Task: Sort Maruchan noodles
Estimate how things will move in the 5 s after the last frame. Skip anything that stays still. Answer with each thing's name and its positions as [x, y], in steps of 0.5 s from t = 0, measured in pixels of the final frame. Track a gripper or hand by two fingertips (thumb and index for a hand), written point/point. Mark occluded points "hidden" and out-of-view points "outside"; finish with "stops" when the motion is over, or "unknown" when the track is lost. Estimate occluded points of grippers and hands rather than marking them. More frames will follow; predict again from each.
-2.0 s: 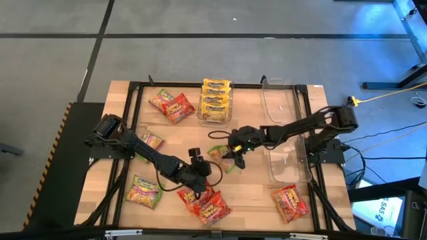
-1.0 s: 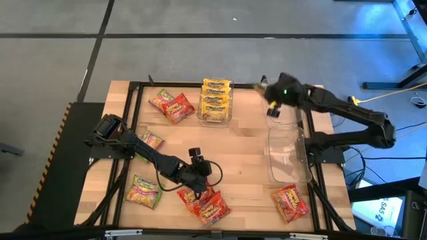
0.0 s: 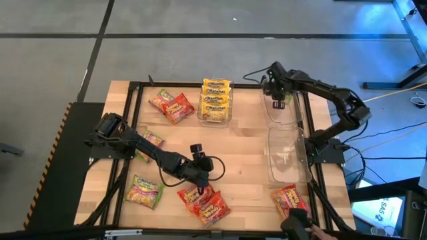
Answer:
hand on the right: [306, 230]/[312, 225] [301, 227]/[306, 221] [301, 223]/[308, 216] [303, 223]/[312, 214] [308, 228]/[317, 220] outside [306, 229]/[315, 226] [306, 229]/[314, 225] outside outside outside
robot's left gripper: [211, 158]/[212, 165] [211, 158]/[213, 166] [211, 159]/[213, 166] [211, 159]/[213, 167] [211, 159]/[213, 167] [211, 159]/[213, 167] [211, 158]/[213, 166] [211, 158]/[213, 166] [211, 158]/[213, 166] [213, 158]/[214, 165] [206, 147]/[209, 156]
robot's right gripper: [275, 96]/[275, 91] [272, 95]/[272, 91] [271, 93]/[272, 88] [274, 91]/[277, 82] [275, 90]/[278, 81] [278, 101]/[282, 95] [278, 97]/[281, 93] [277, 92]/[280, 88] [279, 86]/[282, 82] [267, 95]/[270, 90] [238, 132]/[239, 126]

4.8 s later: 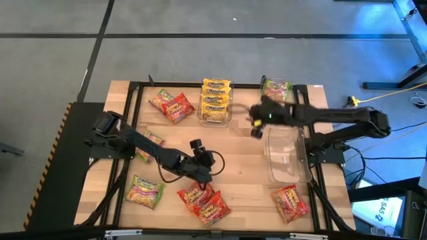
green noodle packet: [147, 145] [147, 145] [154, 147] [165, 150] [177, 153] [194, 157] [198, 157] [197, 156] [195, 157] [197, 157] [199, 156]
robot's left gripper: [213, 152]/[215, 160] [181, 137]/[190, 145] [152, 135]/[164, 139] [137, 140]/[147, 146] [169, 142]/[175, 152] [199, 149]/[201, 160] [193, 152]/[197, 164] stops
robot's right gripper: [246, 119]/[247, 114] [235, 143]/[235, 138] [234, 147]/[234, 141] [233, 147]/[233, 141] [234, 147]/[233, 141] [232, 150]/[231, 143] [218, 154]/[220, 142] [208, 155]/[210, 146] [206, 158]/[208, 152] [205, 154]/[209, 147] [202, 158]/[206, 152]

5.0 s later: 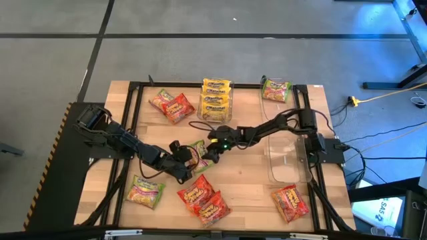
green noodle packet: [199, 156] [199, 157] [199, 156] [199, 157] [200, 156] [203, 151] [220, 133] [245, 114] [270, 94] [276, 92] [276, 96]
robot's right gripper: [202, 158]/[206, 152] [199, 158]/[202, 151] [197, 159]/[200, 154] [199, 159]/[200, 155] [202, 154]/[202, 150] [205, 149]/[205, 148] [222, 131]/[222, 130] [254, 99]/[255, 98] [274, 92]/[274, 91] [272, 99]/[272, 98] [271, 99]/[271, 98]

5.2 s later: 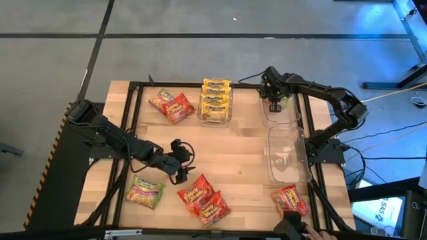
green noodle packet: [145, 192] [145, 192] [145, 192] [145, 192] [145, 192] [145, 192] [146, 191] [151, 187] [162, 180] [172, 170] [177, 164]
robot's left gripper: [194, 156]/[196, 167] [194, 156]/[196, 167] [194, 156]/[196, 167] [200, 154]/[203, 166] [203, 152]/[206, 164] [173, 186]/[181, 193] [147, 197]/[158, 202] [139, 191]/[149, 198] [161, 170]/[167, 180] [181, 156]/[184, 167] [160, 160]/[170, 167]
robot's right gripper: [272, 98]/[272, 96] [274, 97]/[275, 89] [276, 96]/[277, 87] [263, 109]/[266, 101] [236, 166]/[233, 157] [231, 171]/[228, 161] [229, 171]/[227, 161] [229, 170]/[227, 160] [224, 159]/[224, 149] [218, 152]/[220, 141] [214, 155]/[216, 142]

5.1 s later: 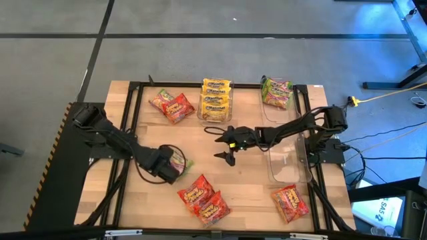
green noodle packet: [176, 164] [187, 159] [192, 159] [195, 160] [198, 161] [199, 161] [199, 162] [201, 162] [209, 151] [234, 131] [264, 102]
robot's left gripper: [158, 162]/[168, 169] [174, 155]/[180, 165] [183, 154]/[188, 164] [185, 155]/[190, 165] [186, 156]/[191, 166] [188, 157]/[193, 167] [189, 156]/[194, 166] [186, 157]/[191, 168] stops
robot's right gripper: [214, 155]/[216, 142] [213, 153]/[215, 141] [212, 153]/[215, 144] [203, 160]/[206, 152] [198, 160]/[202, 152] [196, 164]/[198, 156] [197, 161]/[198, 158] [197, 161]/[198, 159] [207, 151]/[207, 149] [233, 130]/[233, 127] [266, 102]/[267, 100]

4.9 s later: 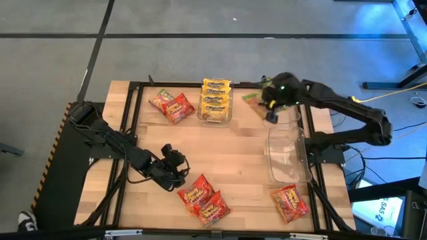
green noodle packet: [260, 105] [278, 94] [278, 99] [278, 104] stops
green noodle packet: [165, 104] [165, 104] [165, 104] [165, 104] [165, 104] [165, 104] [165, 104] [165, 104] [165, 104] [163, 106] [158, 110]
robot's left gripper: [186, 157]/[190, 168] [186, 155]/[191, 166] [186, 155]/[191, 166] [186, 155]/[191, 166] [187, 155]/[191, 166] [187, 152]/[192, 163] [191, 137]/[197, 148] [175, 129]/[184, 138] [150, 104]/[160, 110] [151, 93]/[157, 95] [162, 98]/[167, 99]
robot's right gripper: [259, 105]/[259, 102] [277, 98]/[277, 96] [274, 105]/[274, 103] [274, 109]/[274, 104] [276, 104]/[277, 95] [276, 104]/[279, 94] [248, 146]/[248, 136] [252, 168]/[249, 157] [247, 165]/[245, 154] stops

